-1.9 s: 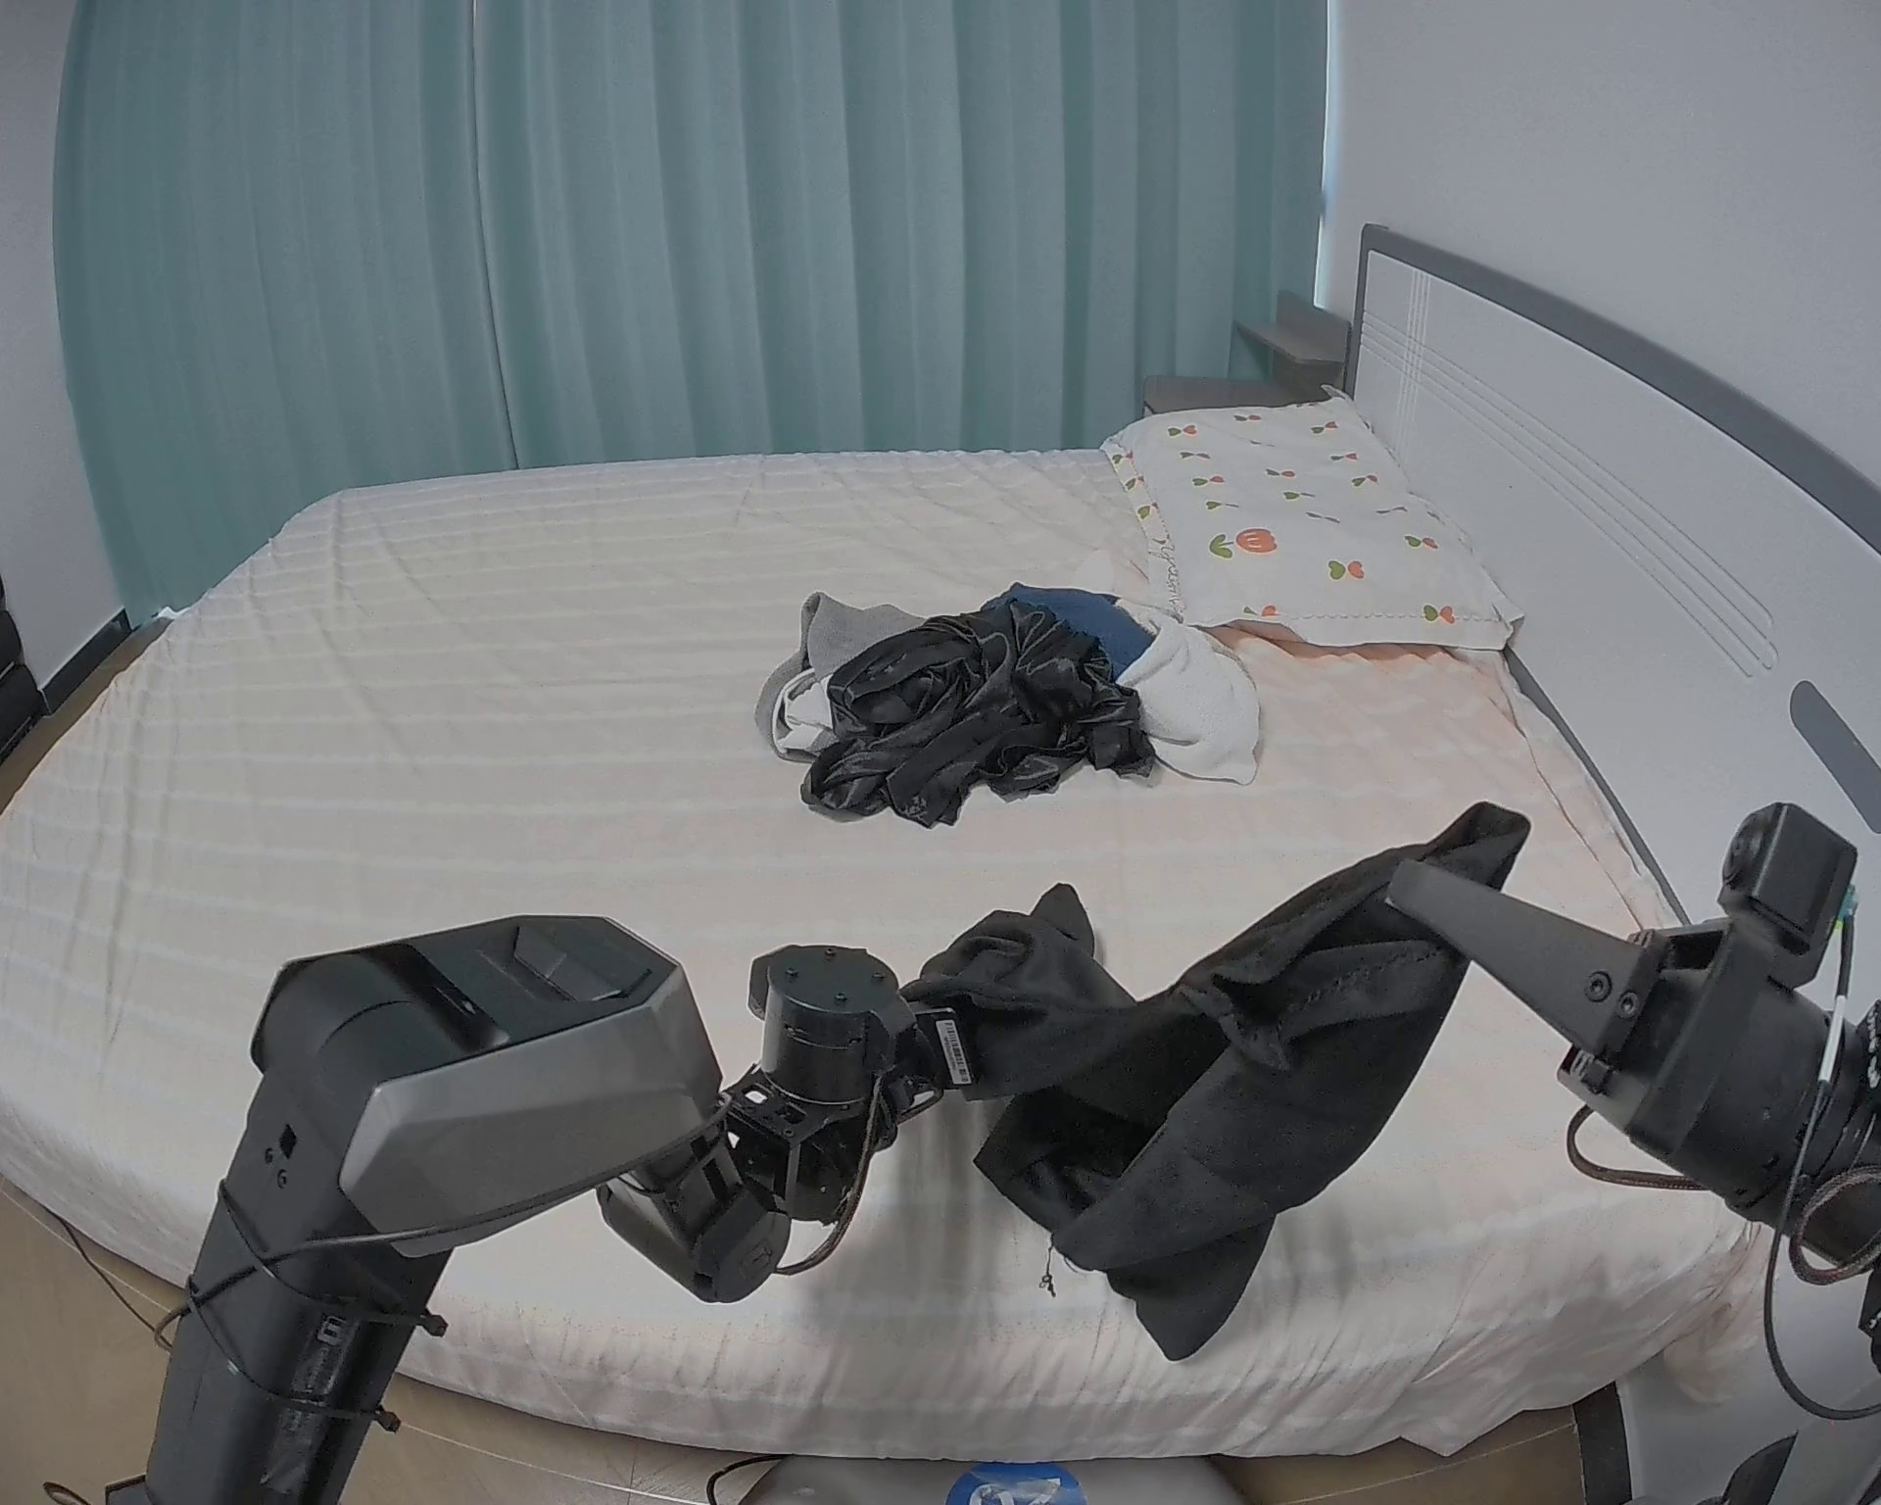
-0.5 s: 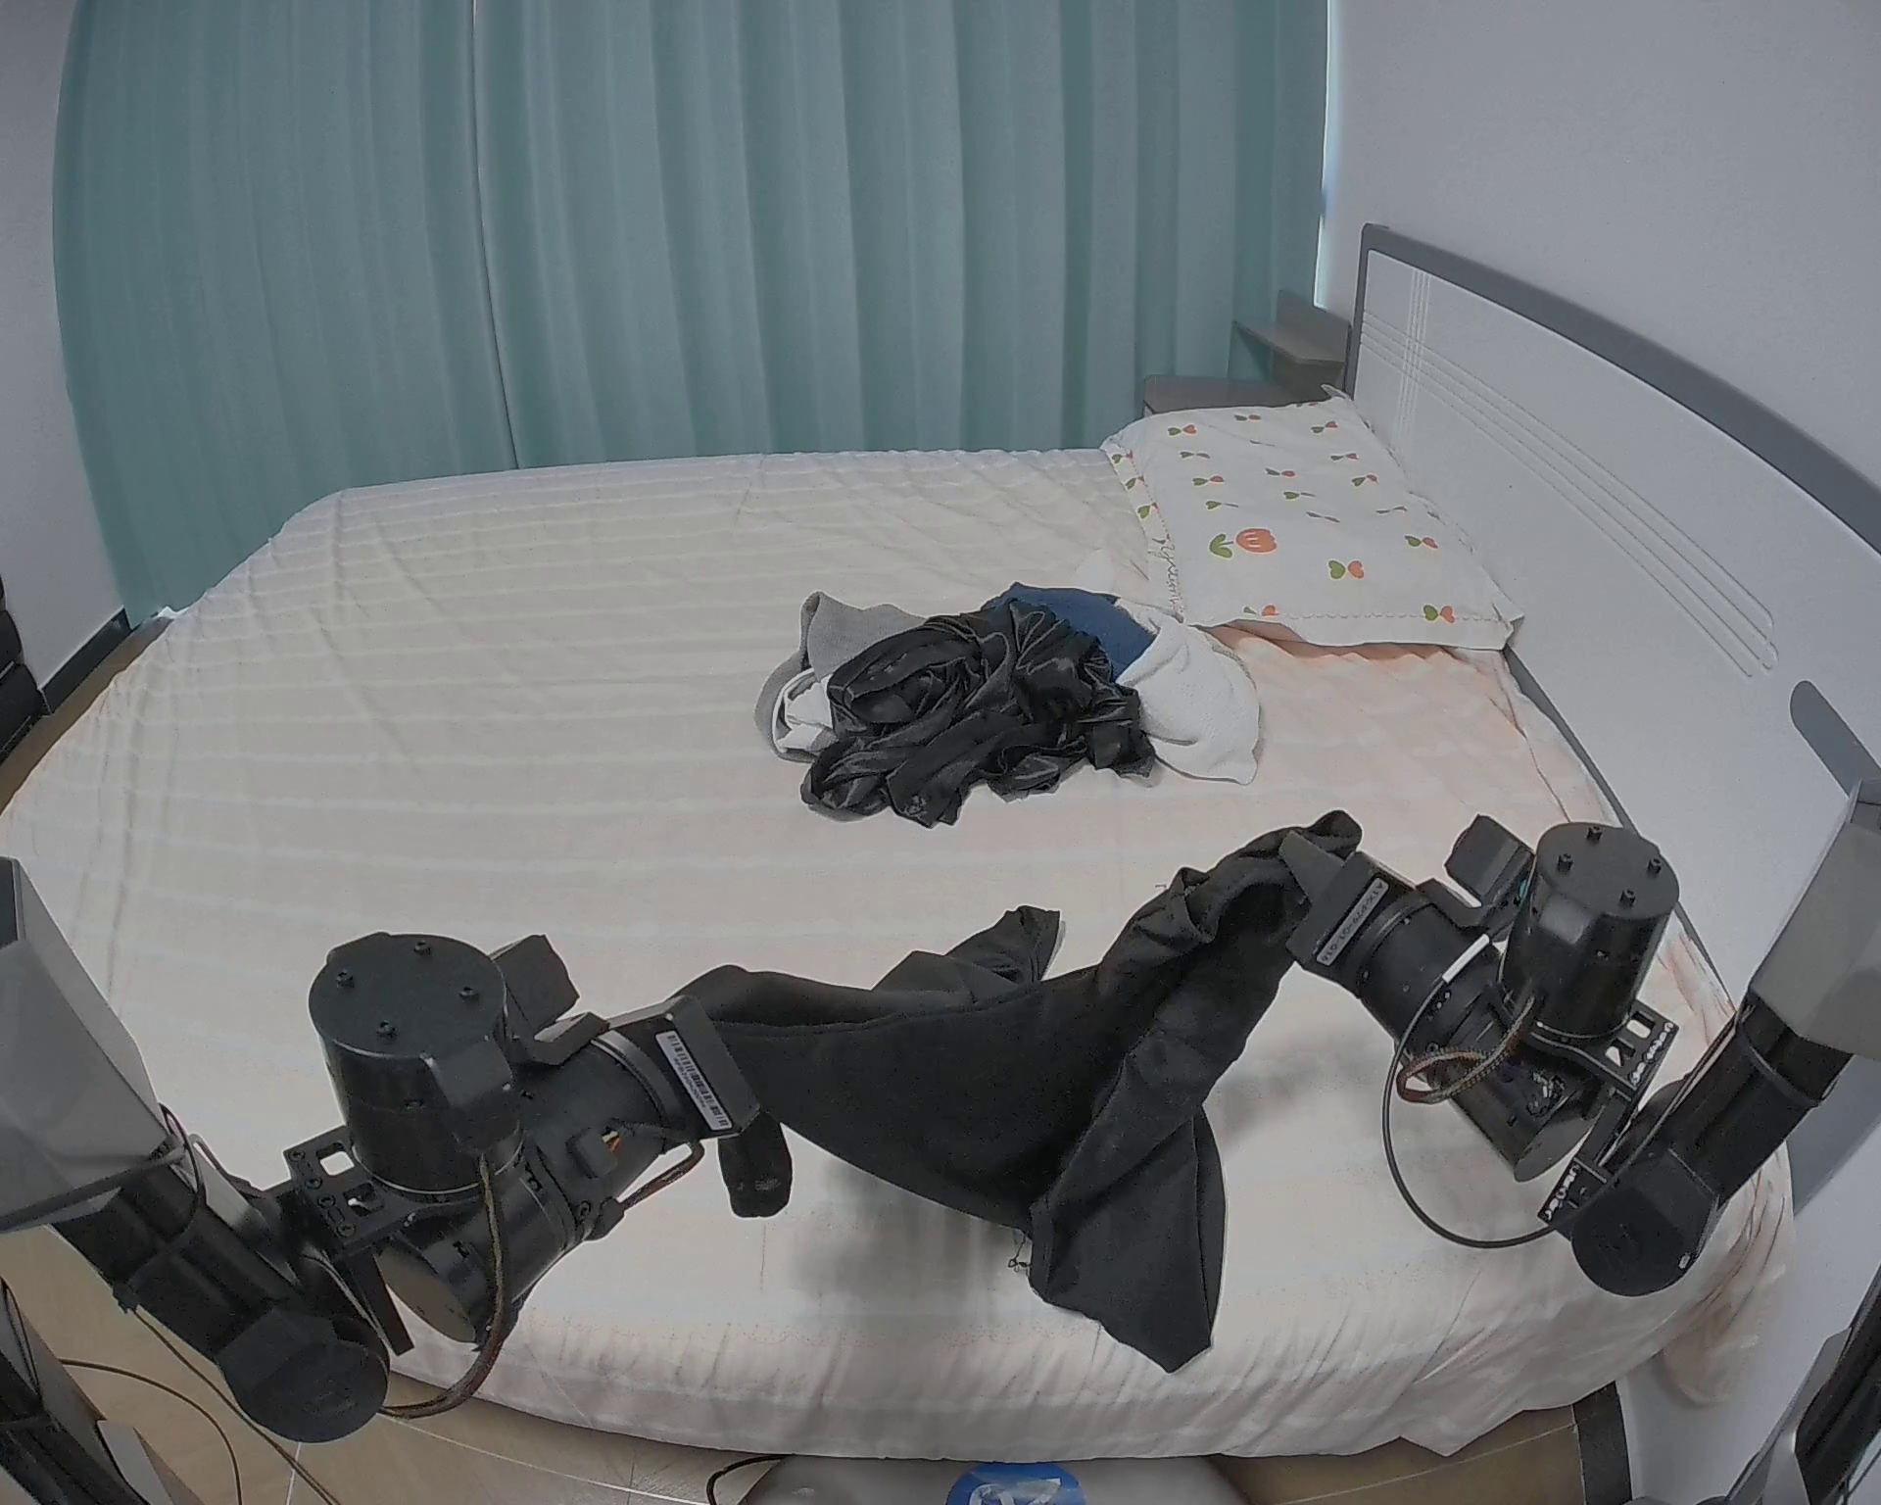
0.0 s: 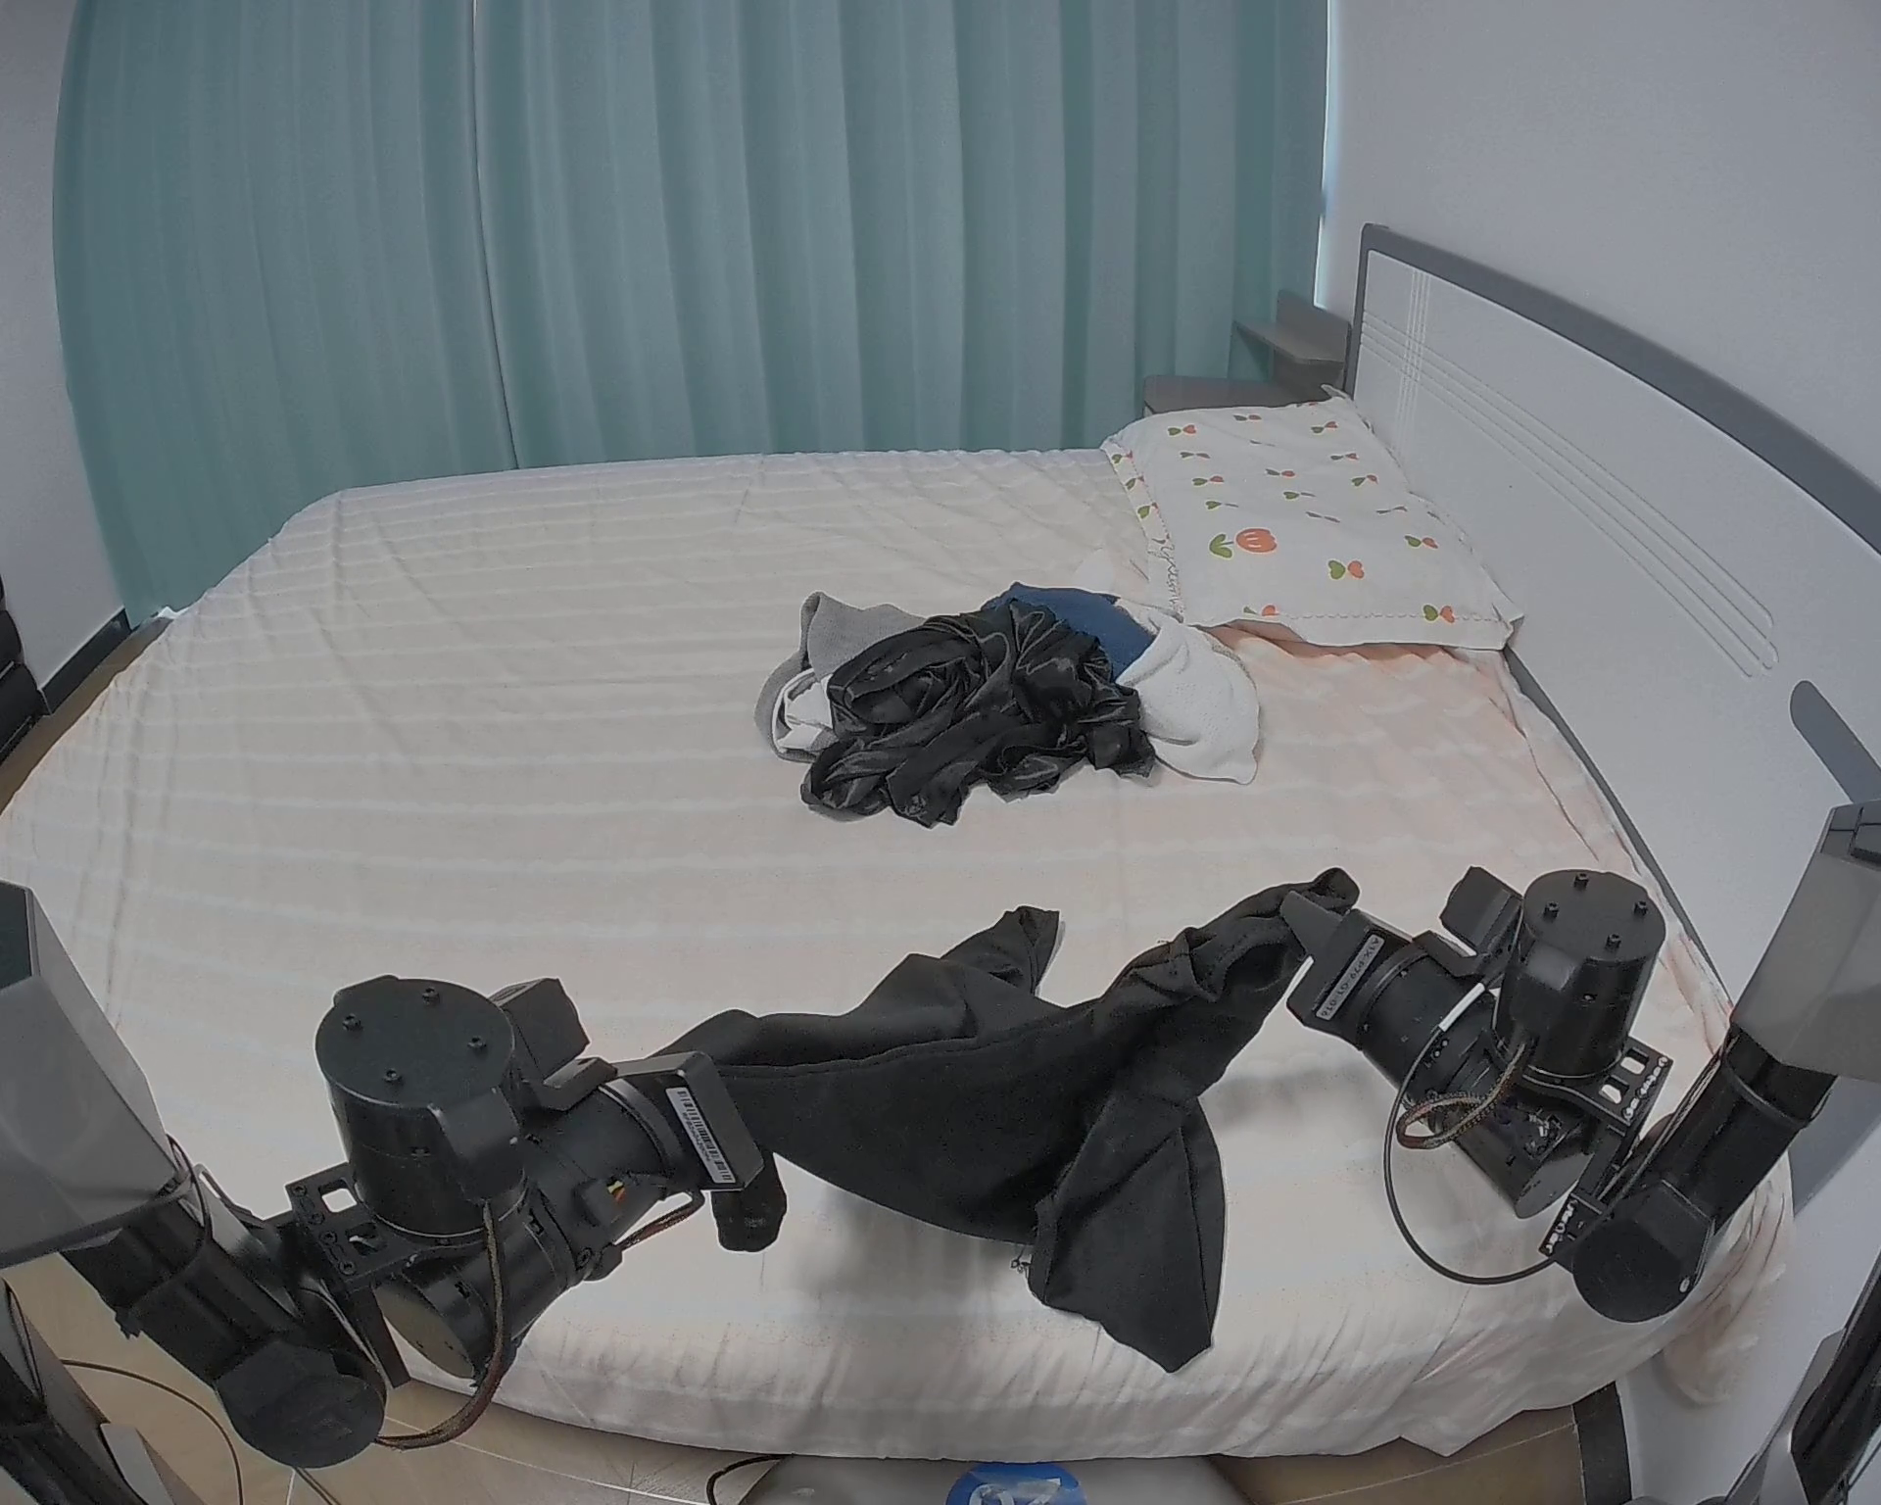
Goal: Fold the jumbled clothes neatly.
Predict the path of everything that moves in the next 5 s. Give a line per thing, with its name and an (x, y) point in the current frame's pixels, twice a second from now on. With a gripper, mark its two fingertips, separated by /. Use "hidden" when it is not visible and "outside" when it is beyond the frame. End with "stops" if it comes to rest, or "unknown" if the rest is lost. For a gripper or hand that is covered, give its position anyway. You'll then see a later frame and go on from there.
black T-shirt: (1046, 1111) (1037, 1093) (1040, 1086) (1060, 1095) (1081, 1105) (1093, 1104) (1097, 1095) (1104, 1099) (1112, 1103) (1117, 1079) (1161, 1049)
robot's left gripper: (730, 1029)/(741, 1027) (732, 1038)/(743, 1036) (723, 1027)/(733, 1024) (702, 1009)/(711, 1006) (698, 1005)/(708, 1002) (695, 1006)/(704, 1003) (690, 1002)/(700, 999) (690, 1005)/(700, 1002) (717, 1022)/(727, 1019) (767, 1002)/(779, 1000) (739, 897)/(751, 894)
robot's right gripper: (1300, 894)/(1306, 897) (1306, 902)/(1312, 905) (1307, 905)/(1313, 908) (1313, 887)/(1319, 890) (1313, 883)/(1319, 886) (1312, 882)/(1318, 885) (1309, 883)/(1315, 886) (1308, 885)/(1314, 889) (1317, 912)/(1323, 915) (1351, 945)/(1357, 947) (1486, 866)/(1492, 869)

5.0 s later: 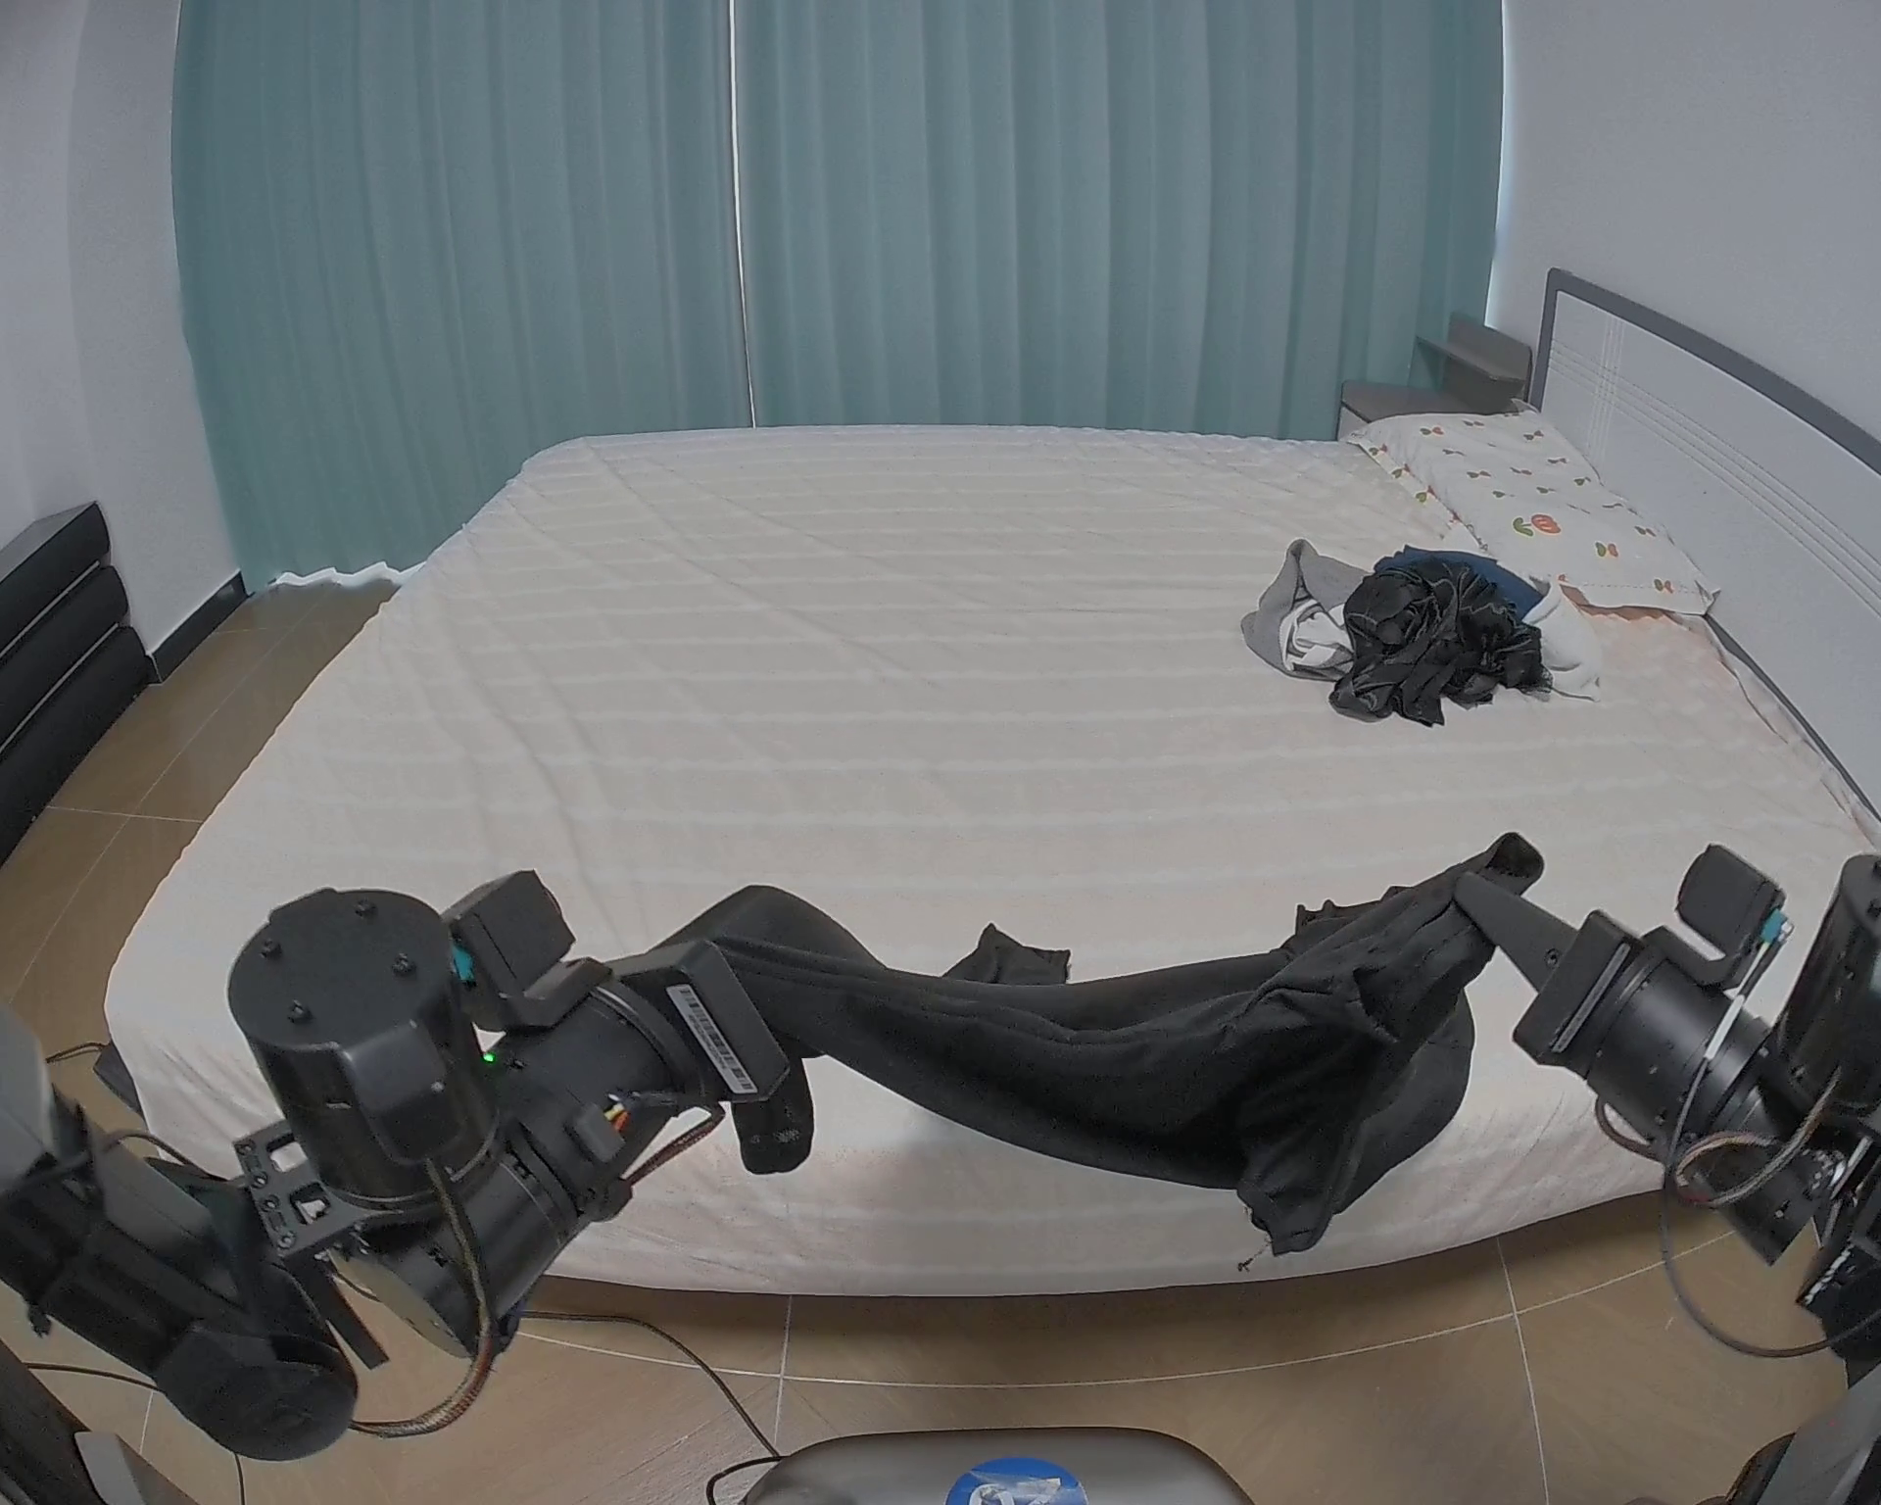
black T-shirt: (1161, 1049) (1161, 817) (1093, 729) (1117, 841) (1073, 985) (1056, 1048) (1029, 1073) stops
robot's left gripper: (739, 897)/(751, 894) (614, 641)/(626, 634) (611, 502)/(622, 494) (742, 612)/(752, 607) (771, 738)/(793, 726) (677, 818)/(789, 760) (567, 806)/(673, 755) (584, 816)/(691, 765) (617, 869)/(721, 793) (595, 900)/(706, 831) (594, 968)/(700, 888)
robot's right gripper: (1486, 866)/(1492, 869) (1705, 294)/(1707, 305) (1603, 98)/(1608, 107) (1468, 287)/(1474, 293) (1347, 542)/(1356, 548) (1298, 709)/(1402, 754) (1358, 756)/(1459, 799) (1338, 928)/(1435, 968) (1349, 972)/(1432, 1023) (1349, 1003)/(1426, 1059) (1354, 1024)/(1429, 1085)

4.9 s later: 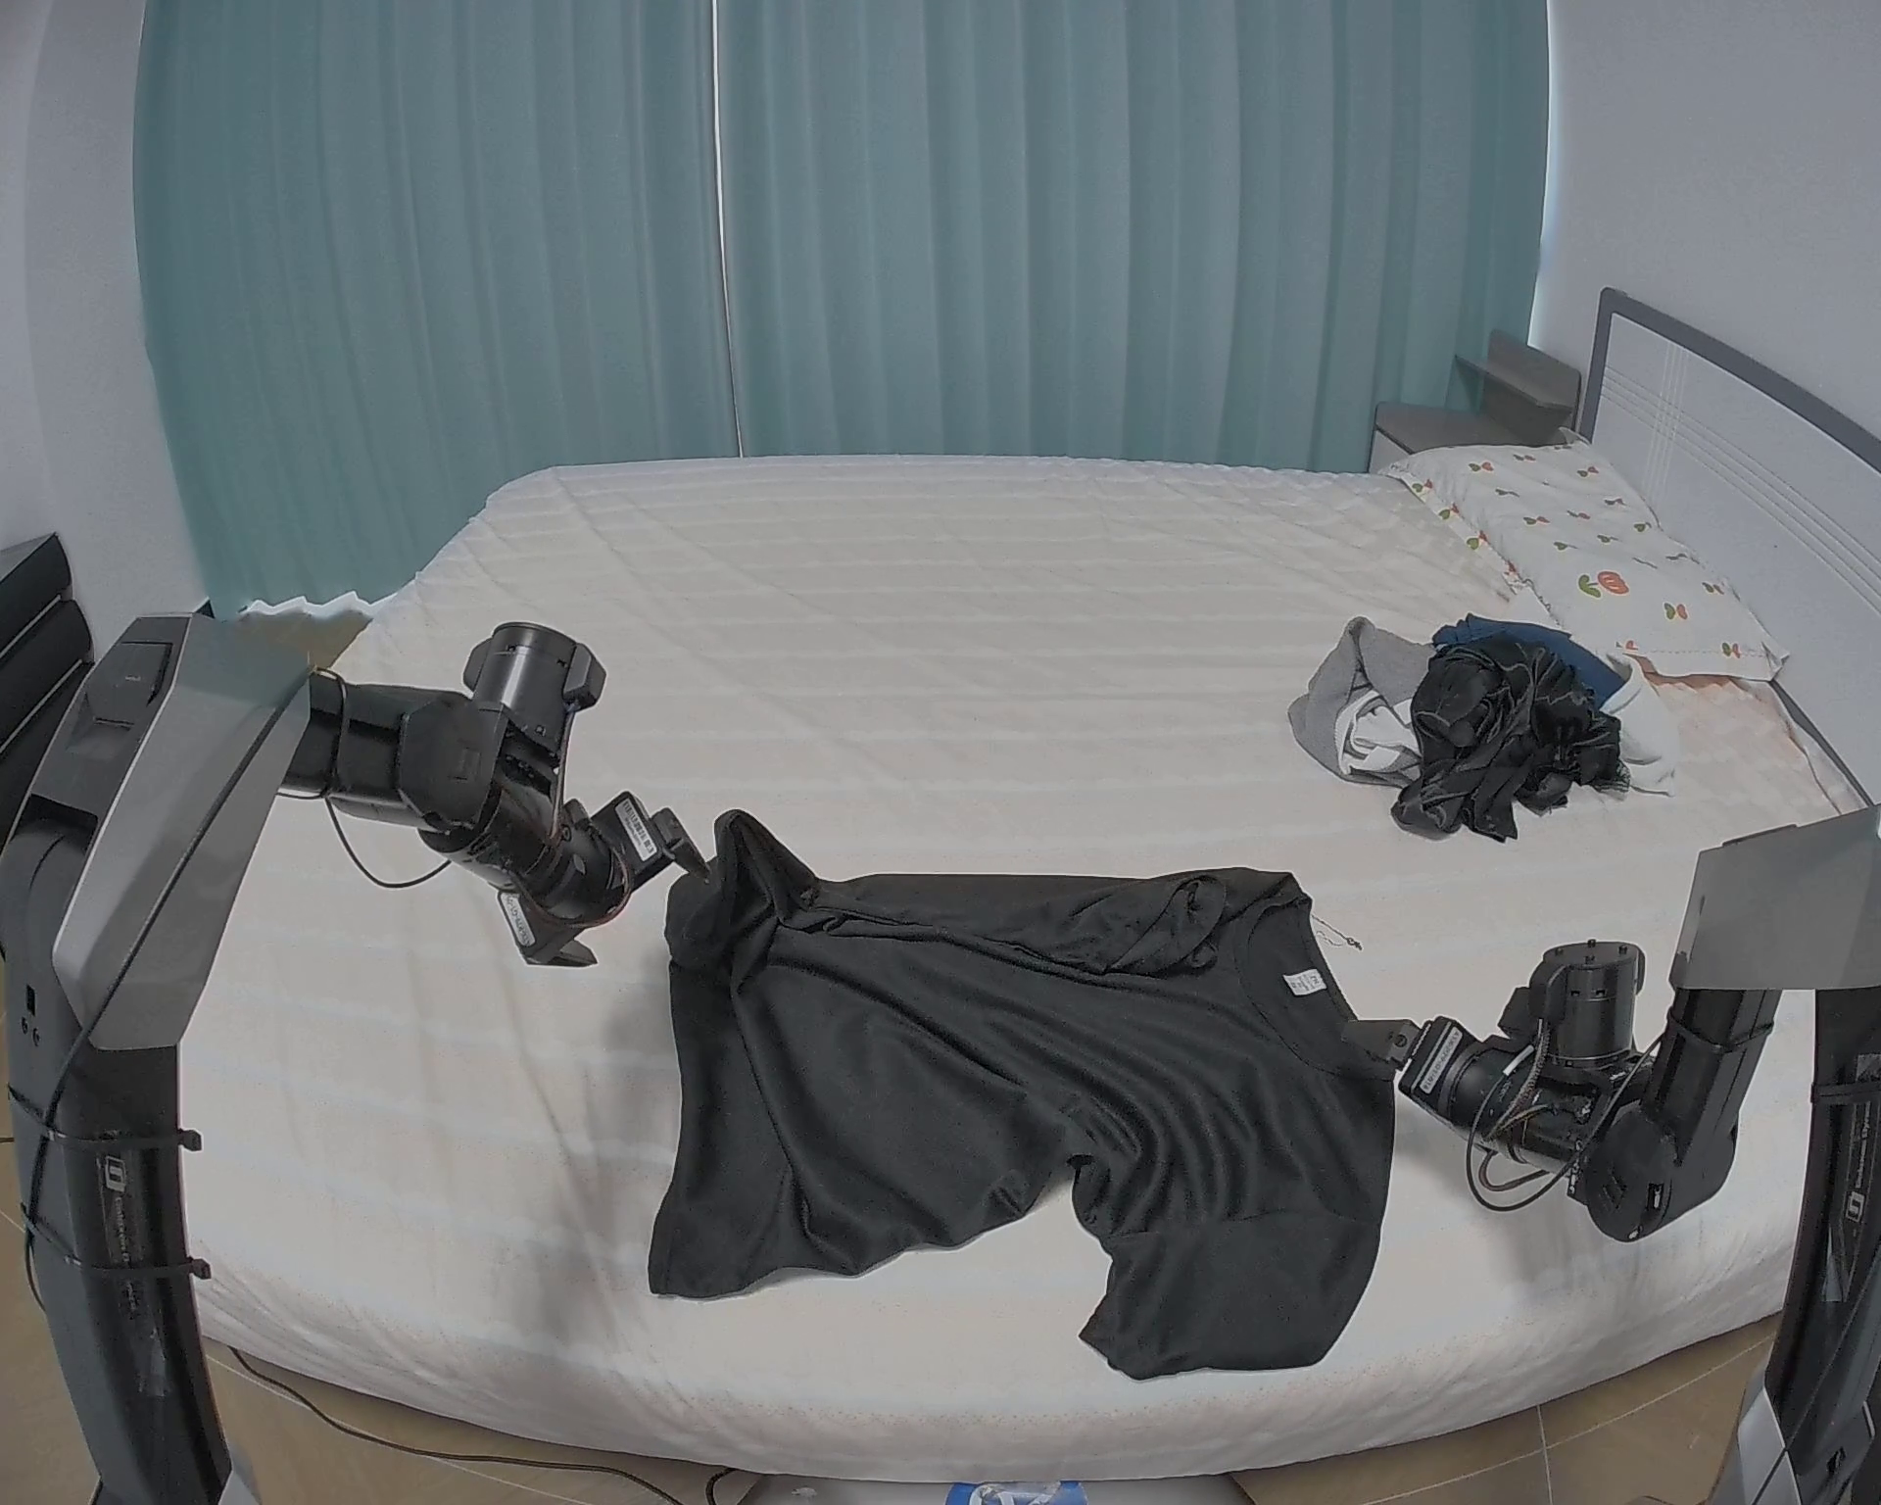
black T-shirt: (1026, 1085) (1026, 1085) (1026, 1079) (1026, 1058) (996, 1049) (966, 1051) (964, 1049) (964, 1049) (965, 1054) (968, 1078) (971, 1103)
robot's left gripper: (593, 957)/(700, 877) (615, 1054)/(725, 974) (640, 1144)/(760, 1076) (657, 1168)/(779, 1105) (661, 1176)/(788, 1117) (572, 1213)/(715, 1201) (566, 1205)/(697, 1184) (593, 1200)/(707, 1175) (625, 1187)/(633, 1185) (614, 1182)/(622, 1180) (533, 1197)/(541, 1197)
robot's right gripper: (1354, 1022)/(1430, 1082) (1354, 1043)/(1426, 1110) (1336, 1096)/(1413, 1158) (1319, 1107)/(1404, 1163) (1301, 1126)/(1389, 1178) (1276, 1148)/(1369, 1196) (1263, 1164)/(1356, 1210) (1256, 1174)/(1350, 1218) (1215, 1182)/(1311, 1224) (1259, 1199)/(1269, 1203) (1401, 1225)/(1407, 1225)

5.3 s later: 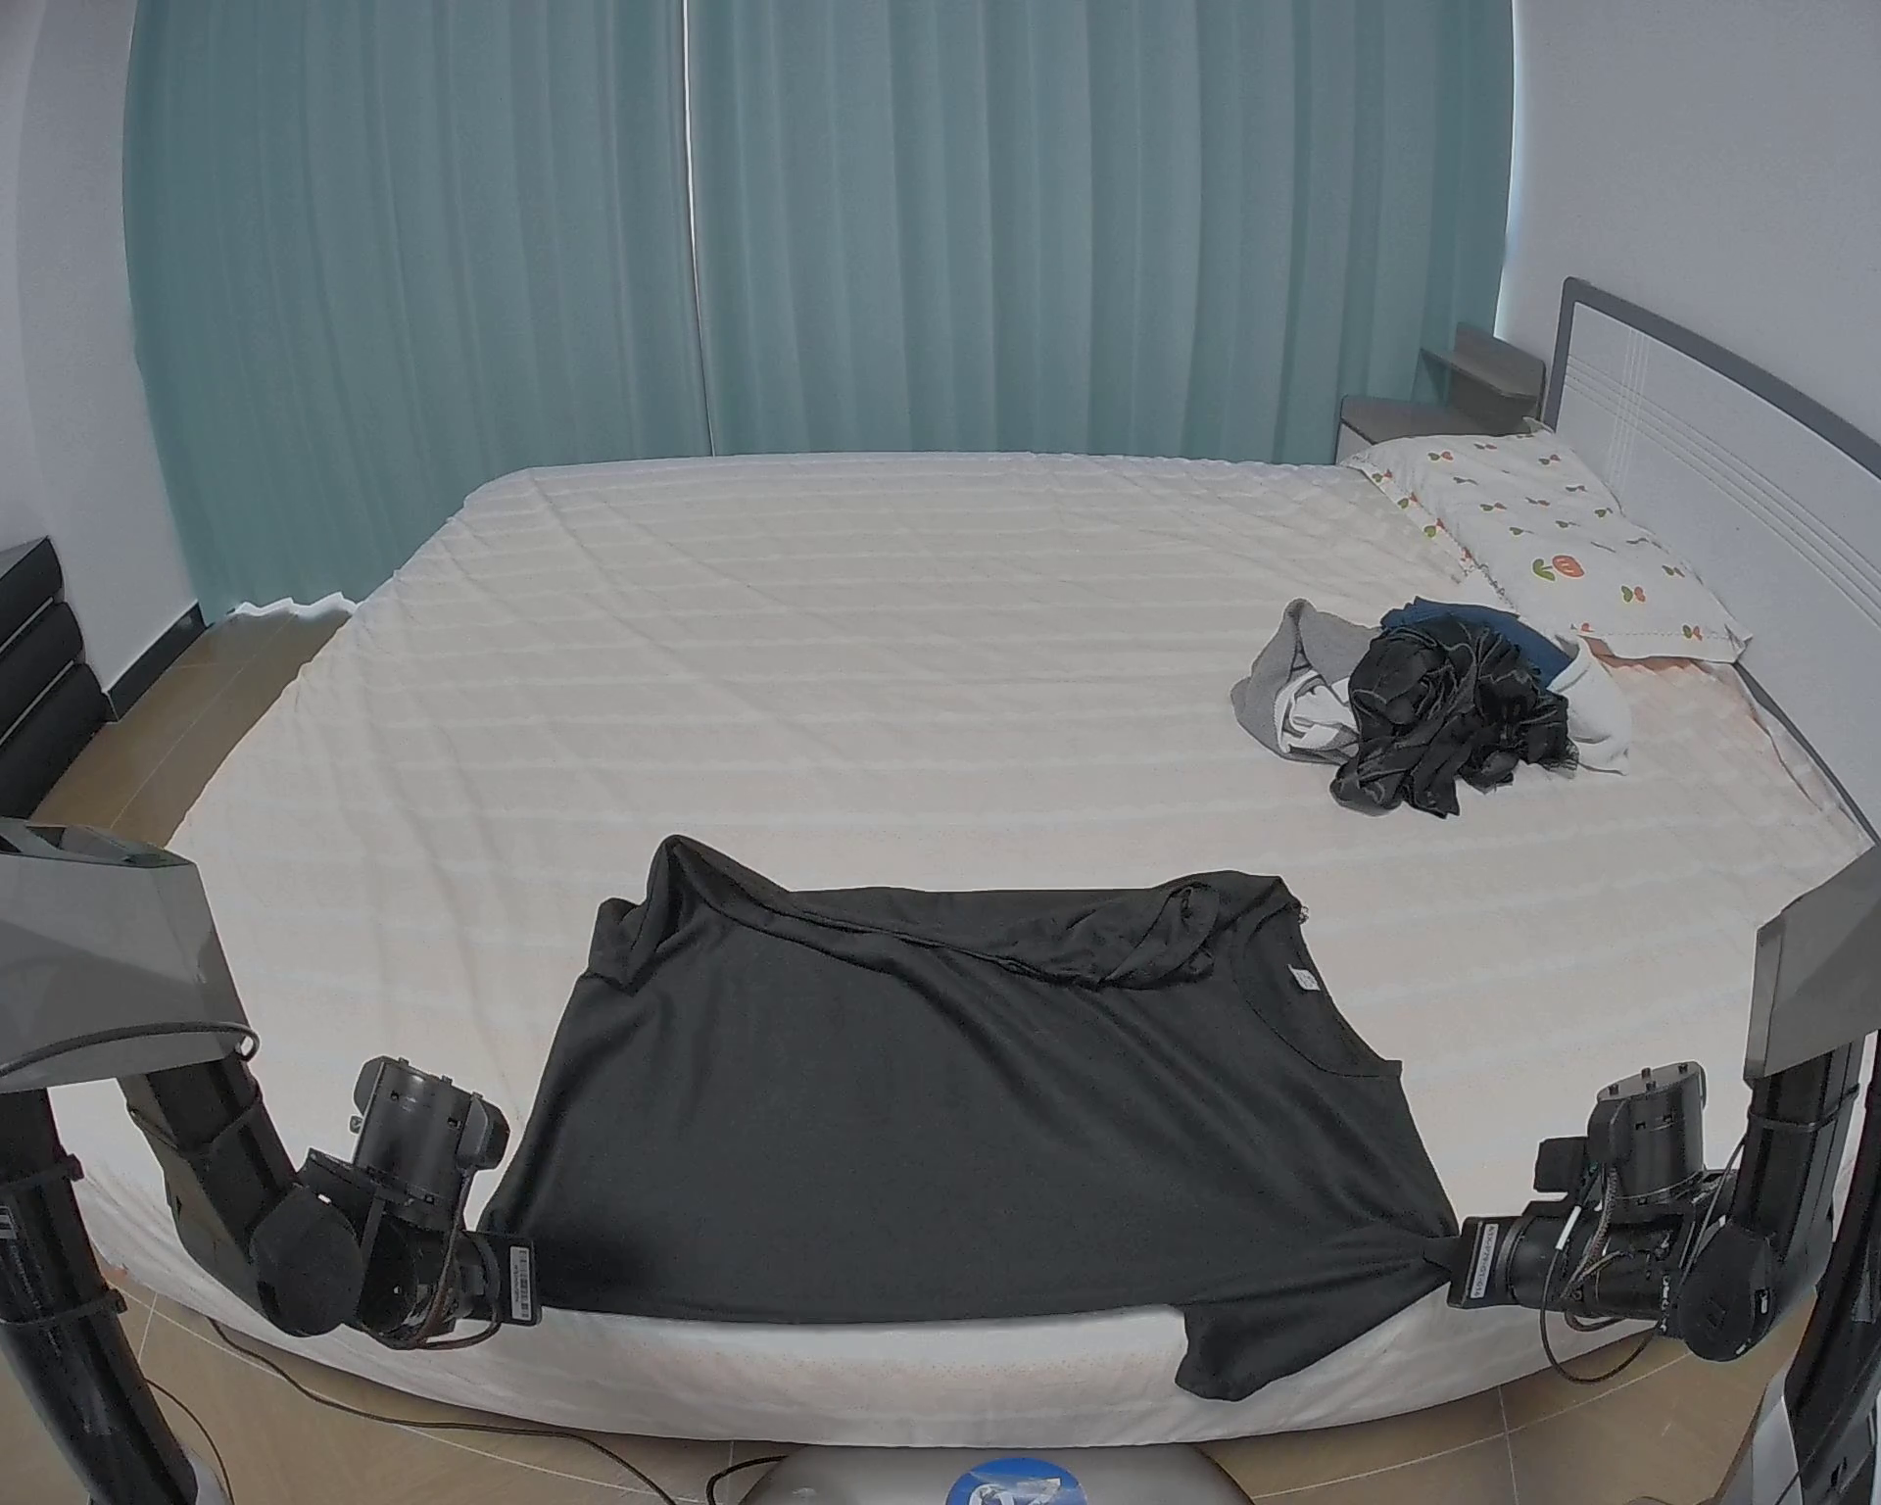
black T-shirt: (973, 1117) (970, 1127) (968, 1137) (967, 1154) (966, 1174) (965, 1191) (964, 1205) (964, 1205) (964, 1203) (960, 1198) (953, 1192)
robot's left gripper: (473, 1268)/(482, 1269) (480, 1282)/(489, 1284) (450, 1263)/(594, 1287) (463, 1153)/(607, 1139) (496, 1143)/(635, 1111) (541, 1091)/(670, 1035) (586, 987)/(705, 924) (574, 978)/(675, 913) (618, 970)/(640, 958) (585, 925)/(590, 922) (543, 916)/(586, 889)
robot's right gripper: (1441, 1241)/(1447, 1241) (1437, 1260)/(1443, 1259) (1386, 1221)/(1490, 1218) (1407, 1142)/(1506, 1154) (1384, 1157)/(1484, 1168) (1362, 1163)/(1461, 1180) (1350, 1165)/(1446, 1188) (1344, 1173)/(1441, 1195) (1343, 1175)/(1440, 1197) (1337, 1183)/(1434, 1203) (1330, 1193)/(1428, 1212)

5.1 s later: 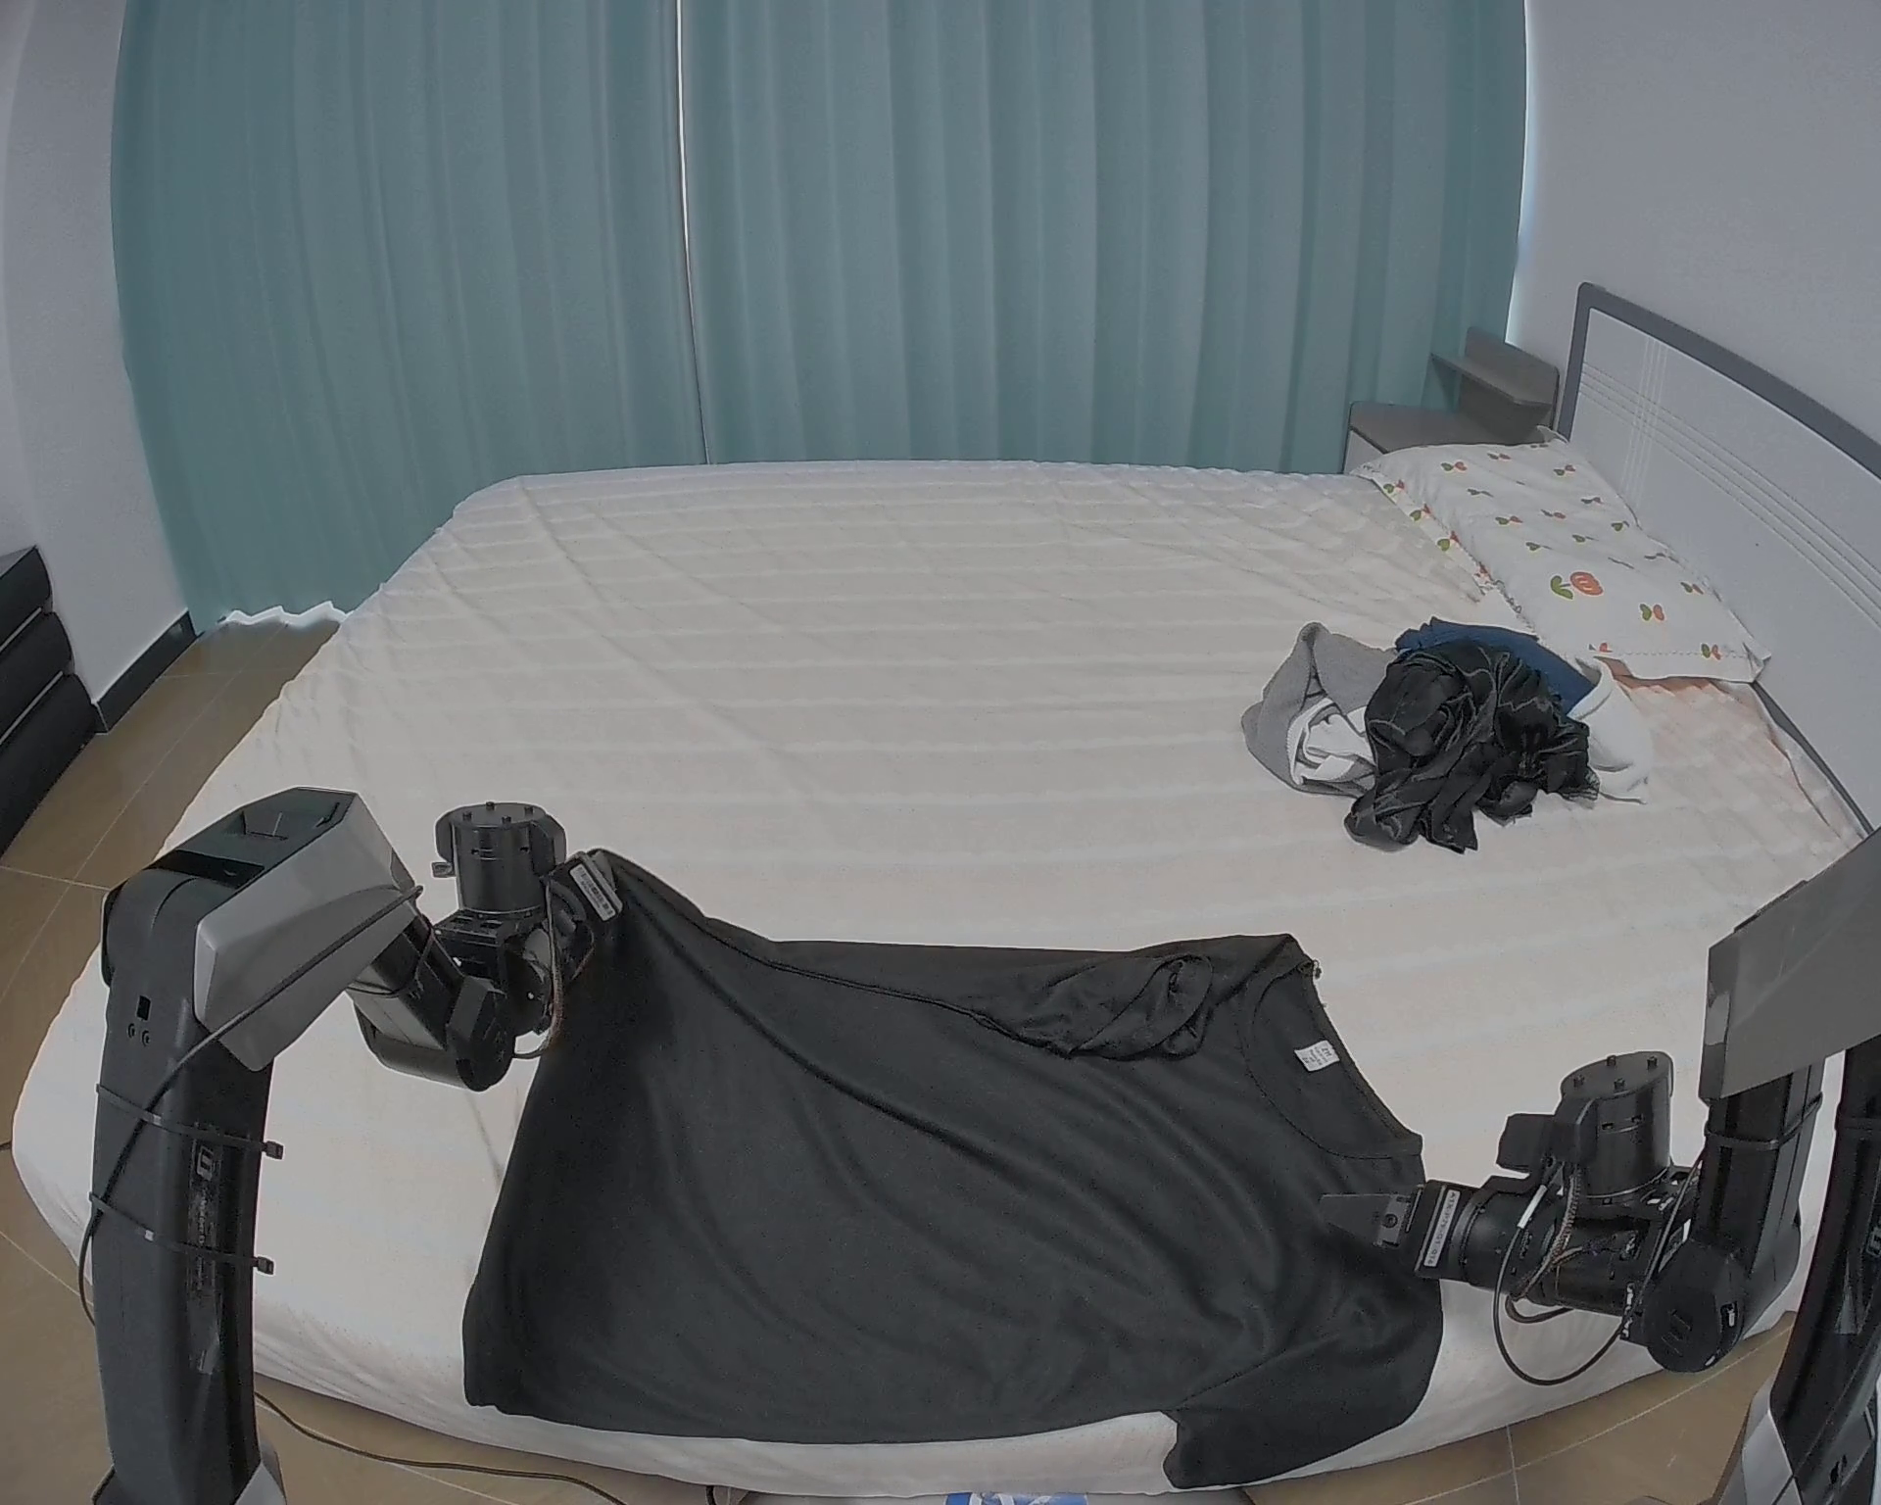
robot's left gripper: (524, 902)/(600, 851) (508, 891)/(602, 835) (492, 900)/(584, 837) (500, 912)/(593, 848) (499, 913)/(592, 850) (494, 911)/(586, 848) (494, 916)/(587, 854) (497, 927)/(590, 867) (485, 917)/(576, 854) (472, 920)/(561, 856) (473, 925)/(561, 861)
robot's right gripper: (1328, 1194)/(1427, 1213) (1323, 1201)/(1423, 1219) (1341, 1124)/(1434, 1152) (1232, 974)/(1335, 1019) (1139, 987)/(1248, 1030) (1174, 981)/(1181, 984) (1197, 859)/(1207, 863) (1157, 785)/(1255, 831) (1233, 827)/(1312, 895) (1230, 868)/(1309, 928) (1234, 866)/(1312, 925)

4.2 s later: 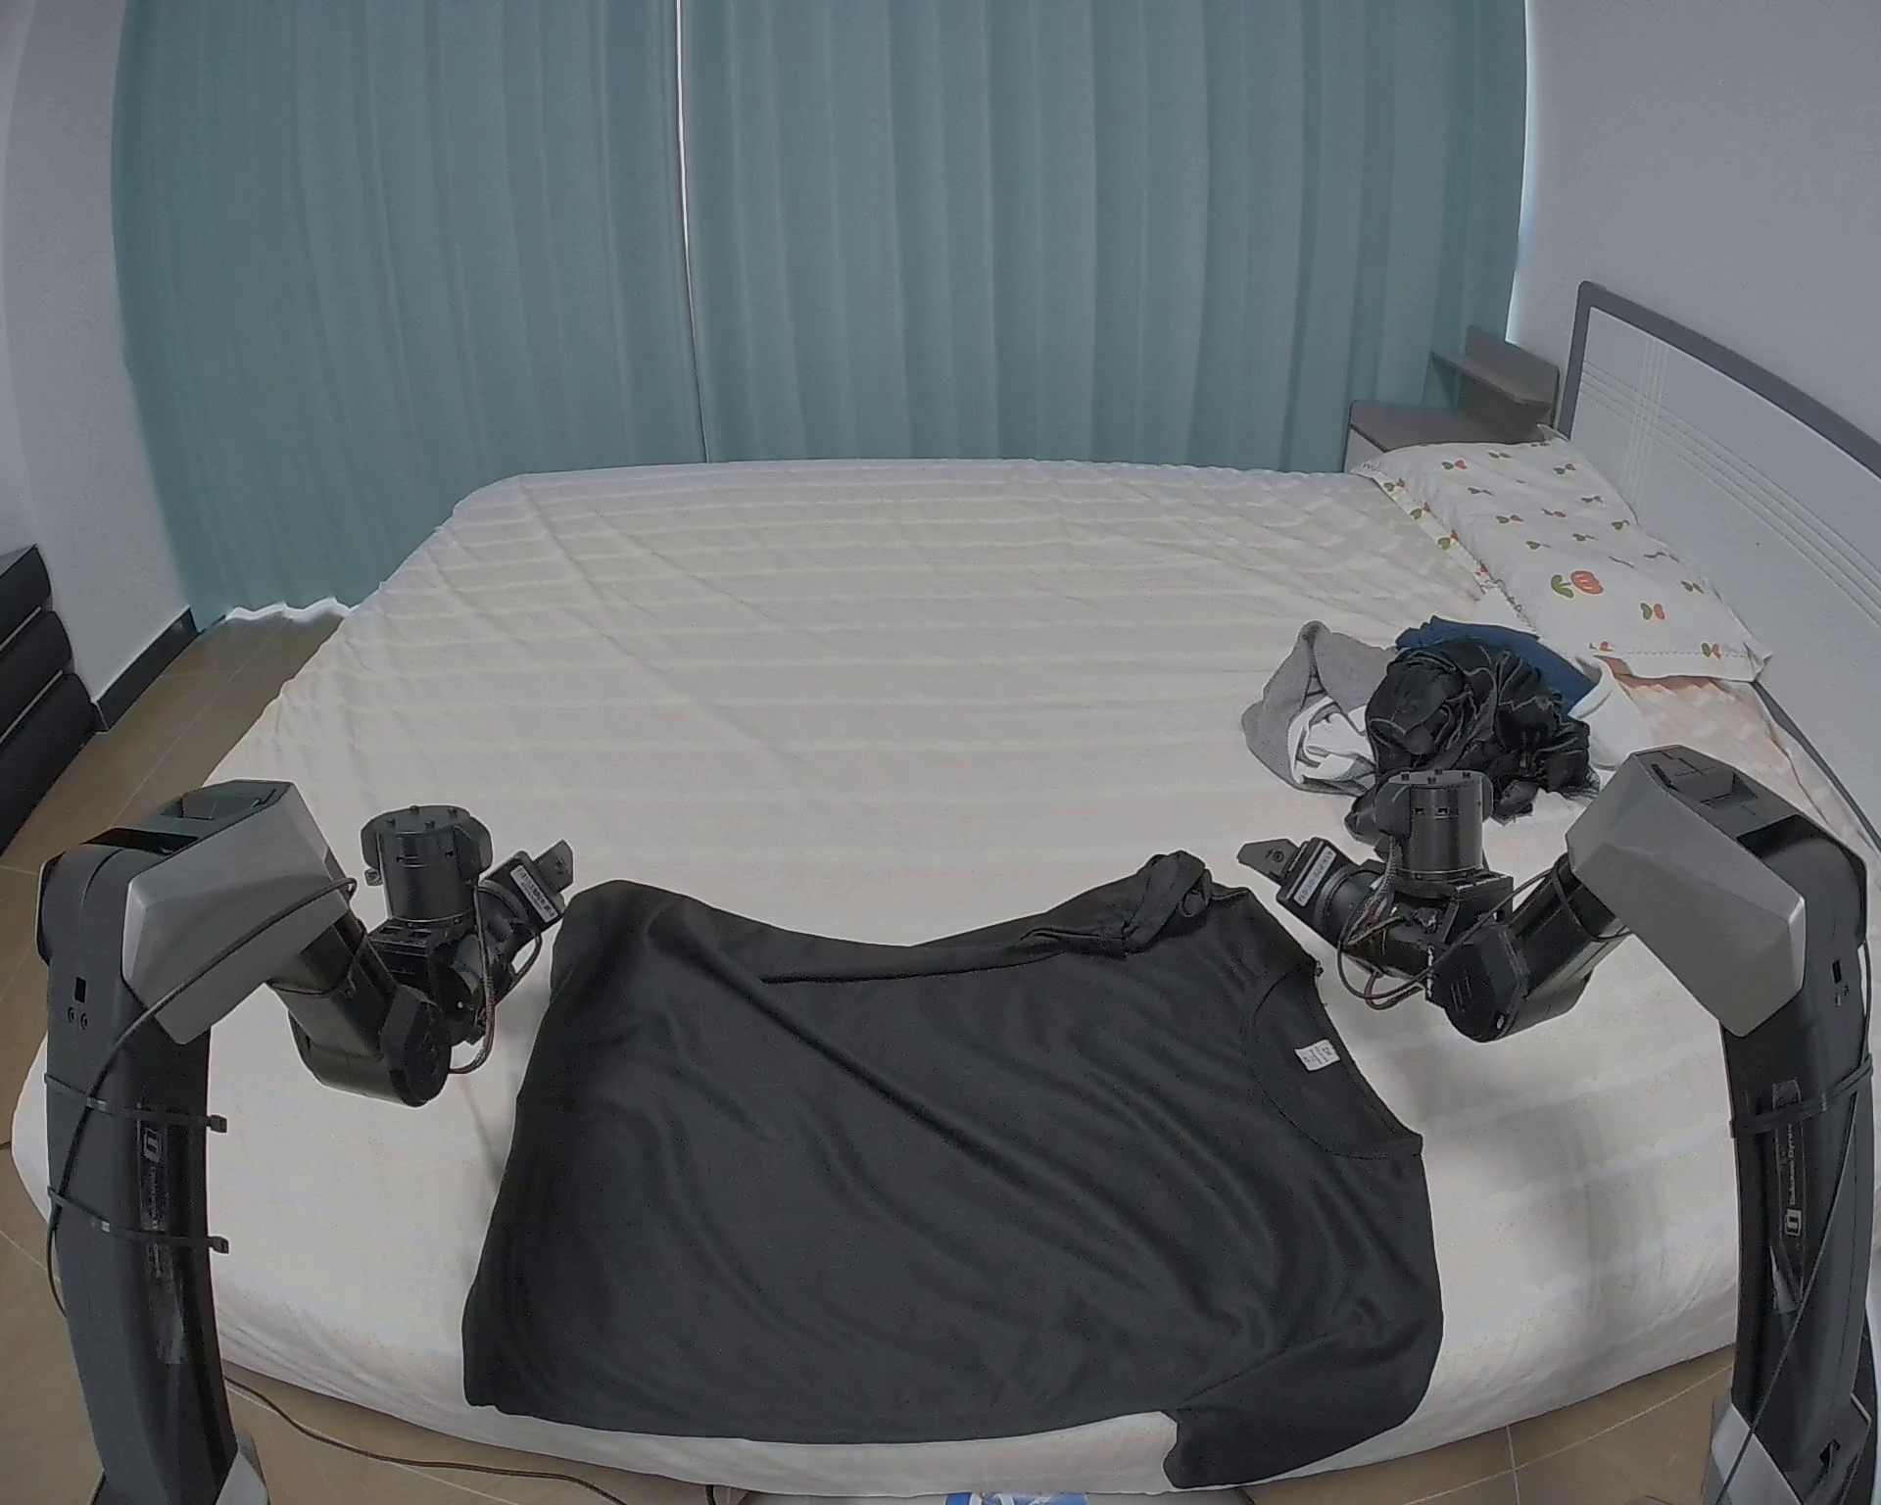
robot's left gripper: (473, 914)/(562, 850) (473, 924)/(561, 860) (473, 926)/(562, 863) (474, 936)/(564, 874) (486, 925)/(572, 861) (543, 923)/(626, 858) (570, 896)/(575, 892) (537, 854)/(541, 850) (532, 905)/(613, 837) (559, 929)/(641, 864) (583, 891)/(588, 888)
robot's right gripper: (1250, 847)/(1330, 912) (1225, 876)/(1304, 935) (1234, 883)/(1304, 934) (1307, 886)/(1311, 890) (1335, 873)/(1339, 876) (1321, 888)/(1325, 892) (1321, 883)/(1325, 886) (1322, 840)/(1326, 844) (1311, 872)/(1314, 875) stops

